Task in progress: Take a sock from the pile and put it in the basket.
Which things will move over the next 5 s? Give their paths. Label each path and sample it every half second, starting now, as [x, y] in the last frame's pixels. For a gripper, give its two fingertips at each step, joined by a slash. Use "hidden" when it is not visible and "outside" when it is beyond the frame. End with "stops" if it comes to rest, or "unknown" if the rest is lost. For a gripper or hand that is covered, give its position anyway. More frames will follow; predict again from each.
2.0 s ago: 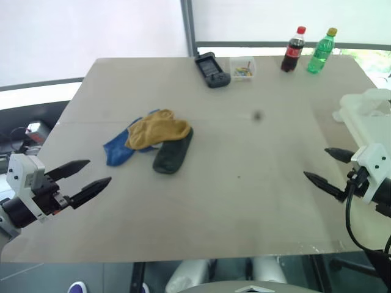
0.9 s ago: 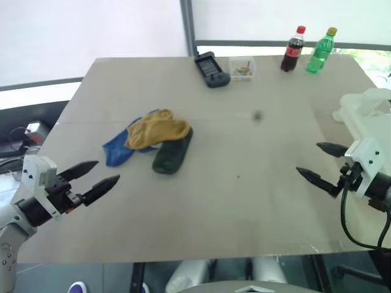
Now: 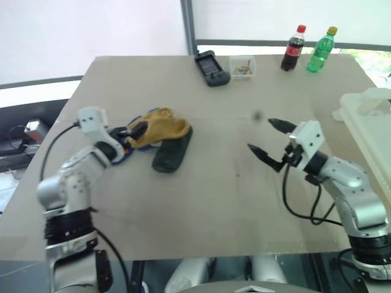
mustard yellow sock: [158, 131] [155, 131] [152, 131] [152, 132] [152, 132] [153, 158] [176, 183] [226, 186] [238, 185] stops
mustard yellow sock: [148, 125] [145, 126] [144, 127] [142, 128] [141, 129] [139, 130] [140, 131] [141, 131] stops
blue sock: [123, 142] [120, 144] [119, 145] [117, 146] [116, 147] [116, 149] [117, 149] [118, 148] stops
left gripper: [141, 124]/[147, 123] [133, 132]/[148, 130] [137, 132]/[141, 132] [137, 135]/[141, 134] [136, 136]/[140, 136] [137, 162]/[140, 163] [159, 182]/[163, 183] [210, 179]/[213, 182] [211, 174]/[219, 180] [200, 172]/[212, 181] [207, 175]/[212, 179]
right gripper: [268, 120]/[247, 144] [268, 121]/[246, 145] [266, 122]/[245, 145] [257, 123]/[237, 146] [250, 124]/[230, 146] [247, 125]/[228, 148] [250, 127]/[231, 150] [262, 130]/[242, 151] [266, 146]/[251, 160] [263, 167]/[258, 173] [259, 181]/[256, 188]

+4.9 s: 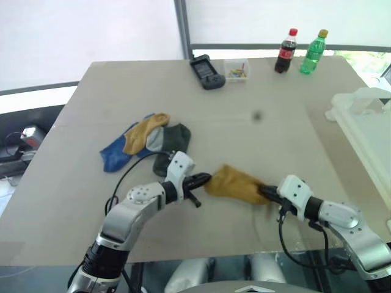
mustard yellow sock: [237, 185] [238, 191] [238, 196] [239, 201] [240, 202] [239, 197] [223, 184] [238, 187] [246, 186] [250, 182] [247, 185]
left gripper: [209, 175]/[212, 177] [197, 175]/[211, 186] [197, 185]/[209, 197] [198, 195]/[207, 209] [214, 211]/[223, 222] [226, 202]/[228, 205] [222, 175]/[224, 178] [247, 174]/[249, 176] [255, 180]/[257, 183] [237, 181]/[243, 190] [223, 175]/[231, 190]
right gripper: [260, 186]/[258, 189] [254, 161]/[246, 181] [257, 171]/[250, 191] [261, 181]/[254, 200] [261, 183]/[254, 202] [254, 181]/[249, 202] [231, 174]/[230, 197] [258, 181]/[248, 201] [277, 173]/[268, 193] [259, 162]/[250, 180] [264, 168]/[253, 184]

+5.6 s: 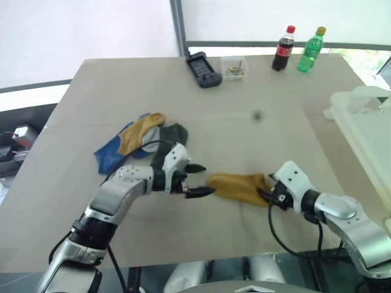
mustard yellow sock: [139, 132] [137, 132] [137, 132] [137, 132] [134, 134] [130, 146] [136, 180] [143, 194] [159, 189] [181, 197] [180, 196]
blue sock: [114, 150] [112, 151] [113, 151] [114, 151] [113, 150] [112, 152] [110, 163] [107, 168] [105, 168] stops
left gripper: [206, 168]/[216, 190] [185, 148]/[201, 155] [125, 139]/[129, 137] [116, 148]/[133, 140] [119, 148]/[128, 144] [119, 158]/[123, 158] [122, 197]/[126, 199] [123, 203]/[126, 206] [133, 185]/[136, 188] [153, 198]/[161, 204] [152, 197]/[163, 204]
right gripper: [269, 175]/[257, 189] [268, 164]/[258, 179] [238, 137]/[222, 164] [233, 136]/[219, 162] [235, 137]/[220, 163] [235, 138]/[220, 163] [232, 140]/[218, 166] [233, 142]/[218, 168] [231, 146]/[217, 173] [219, 158]/[211, 188] [208, 166]/[205, 199]

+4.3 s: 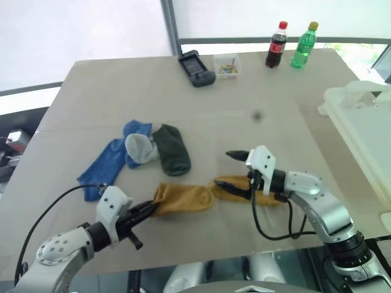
mustard yellow sock: [246, 190] [247, 191] [247, 191] [241, 191] [233, 189] [229, 187] [230, 185] [231, 184] [235, 196] [237, 204] [236, 203]
mustard yellow sock: [181, 198] [180, 195] [180, 196] [180, 191] [179, 177] [192, 169] [211, 167] [217, 163] [217, 156] [226, 156] [234, 156]
left gripper: [154, 201]/[158, 204] [152, 193]/[165, 203] [153, 201]/[161, 206] [156, 194]/[160, 197] [167, 170]/[170, 172] [191, 156]/[194, 158] [220, 153]/[222, 155] [227, 146]/[229, 148] [222, 137]/[224, 140] [238, 147]/[240, 150] [233, 155]/[240, 161]
right gripper: [225, 153]/[214, 181] [210, 166]/[206, 200] [205, 165]/[204, 197] [199, 164]/[198, 195] [188, 157]/[190, 190] [198, 151]/[200, 183] [228, 148]/[223, 179] [238, 155]/[234, 186] [237, 173]/[238, 204] [242, 169]/[238, 202] [247, 163]/[239, 188]

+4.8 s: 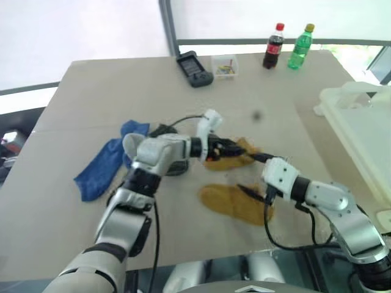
mustard yellow sock: [236, 203] [236, 203] [235, 202] [234, 200] [235, 195] [234, 195] [234, 195] [234, 196] [234, 196] [236, 195] [237, 194]
mustard yellow sock: [233, 156] [235, 155] [236, 155] [236, 156] [237, 155] [237, 158] [235, 179] [234, 193] [234, 194] [236, 193] [237, 192]
left gripper: [238, 145]/[246, 151] [224, 170]/[230, 176] [210, 195]/[213, 201] [206, 175]/[213, 183] [211, 154]/[218, 160] [212, 157]/[216, 160] [207, 170]/[211, 174] [201, 173]/[207, 182] [198, 177]/[207, 187] [198, 187]/[206, 195] [198, 187]/[206, 195]
right gripper: [247, 154]/[237, 185] [247, 176]/[242, 193] [248, 197]/[246, 201] [257, 167]/[251, 178] [260, 148]/[255, 156] [261, 155]/[257, 159] [260, 180]/[255, 184] [269, 188]/[260, 200] [267, 187]/[259, 198] [258, 186]/[256, 190] [262, 175]/[257, 184]

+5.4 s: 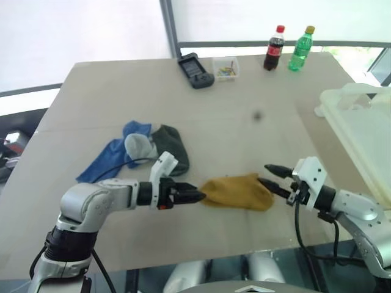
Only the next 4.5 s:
mustard yellow sock: [237, 193] [236, 193] [239, 192] [246, 192] [252, 193] stops
mustard yellow sock: [237, 192] [236, 191] [239, 190] [246, 190] [252, 190] stops
left gripper: [198, 188]/[206, 195] [199, 199]/[205, 203] [217, 192]/[220, 193] [233, 177]/[235, 179] [265, 181]/[266, 183] [269, 179]/[271, 181] [255, 182]/[257, 184] [222, 176]/[229, 192] [210, 170]/[216, 189] [205, 175]/[210, 195]
right gripper: [265, 166]/[257, 179] [250, 190]/[249, 194] [250, 190]/[248, 194] [248, 190]/[246, 193] [255, 195]/[253, 200] [264, 191]/[262, 194] [263, 178]/[261, 181] [252, 180]/[250, 184] [261, 162]/[249, 181] [263, 177]/[247, 193]

